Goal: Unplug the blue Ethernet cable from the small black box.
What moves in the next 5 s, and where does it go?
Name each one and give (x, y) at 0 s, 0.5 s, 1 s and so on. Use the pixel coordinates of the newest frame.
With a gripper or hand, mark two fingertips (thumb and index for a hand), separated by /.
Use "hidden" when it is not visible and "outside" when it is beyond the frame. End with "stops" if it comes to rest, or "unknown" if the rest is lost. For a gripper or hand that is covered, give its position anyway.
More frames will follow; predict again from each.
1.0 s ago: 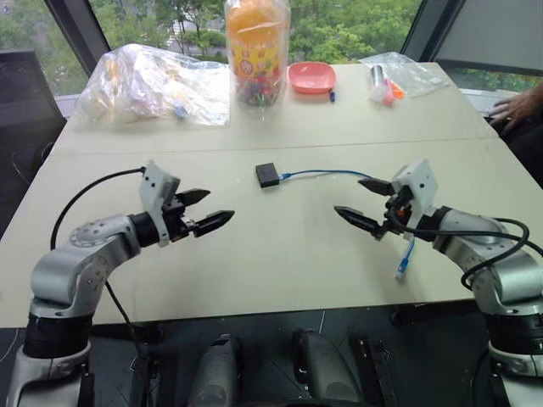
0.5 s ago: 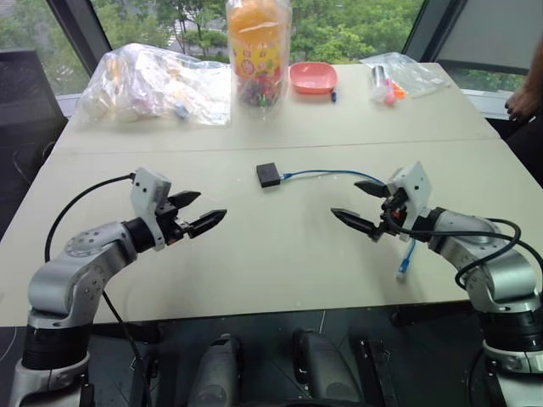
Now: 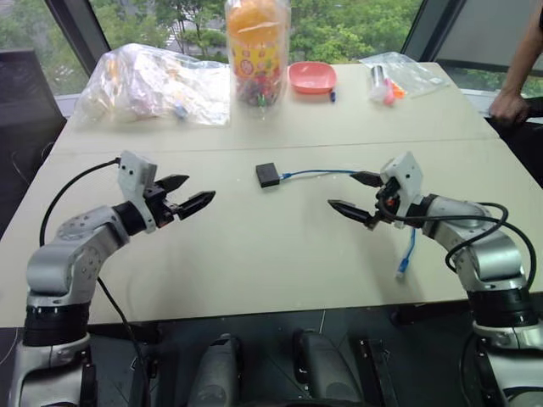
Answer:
small black box: (267, 175) (262, 175) (260, 173) (257, 178) (256, 150) (271, 130) (269, 135) (260, 136) stops
blue Ethernet cable: (373, 193) (368, 192) (366, 190) (365, 193) (366, 185) (370, 173) (372, 176) (366, 178) (371, 168) (373, 165) (389, 167)
left gripper: (189, 176)/(216, 192) (193, 169)/(209, 196) (181, 172)/(204, 194) (171, 169)/(198, 188) (192, 147)/(214, 160) (252, 133)/(266, 142) (270, 133)/(276, 138) (263, 133)/(268, 137) stops
right gripper: (349, 175)/(327, 201) (300, 159)/(287, 186) (278, 168)/(272, 184) (268, 178)/(266, 186) (267, 157)/(266, 160) (284, 132)/(284, 137) (283, 137)/(283, 141) (316, 148)/(293, 170) (279, 138)/(276, 140) (277, 137)/(274, 139) (281, 135)/(277, 136)
hand on the left: (516, 123)/(504, 124) (508, 146)/(500, 142) (500, 137)/(491, 131) (500, 135)/(488, 127) (511, 135)/(502, 131) (538, 148)/(526, 145) (533, 151)/(524, 154) (519, 154)/(513, 160) (507, 148)/(502, 152) (501, 142)/(497, 146) (510, 151)/(507, 155)
hand on the right: outside outside outside outside outside outside outside (527, 175)/(532, 181) (531, 180)/(536, 187) stops

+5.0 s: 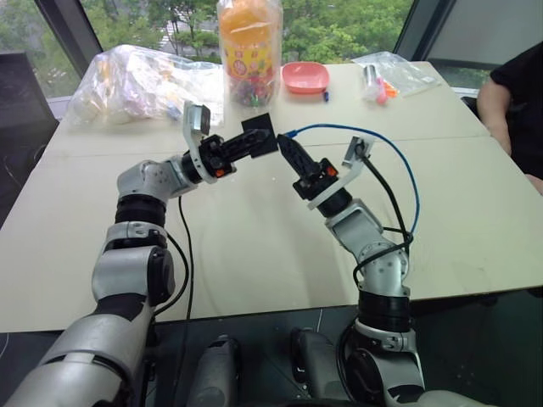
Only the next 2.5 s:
small black box: (260, 136) (218, 148) (244, 145) (255, 145) (261, 163) (257, 177)
blue Ethernet cable: (389, 167) (417, 170) (414, 147) (404, 135) (391, 160) (385, 170)
left gripper: (264, 131)/(269, 134) (221, 145)/(226, 148) (247, 144)/(252, 149) (256, 143)/(263, 151) (262, 160)/(269, 169) (259, 167)/(275, 177)
right gripper: (281, 135)/(277, 136) (352, 121)/(349, 124) (331, 113)/(327, 115) (323, 119)/(314, 123) (330, 155)/(307, 160) (336, 170)/(307, 176)
hand on the left: (510, 151)/(507, 155) (518, 153)/(512, 158) (520, 153)/(514, 159) (524, 153)/(517, 159) outside outside
hand on the right: (527, 176)/(536, 187) (534, 136)/(540, 148) outside outside (524, 172)/(535, 186) (526, 174)/(536, 187)

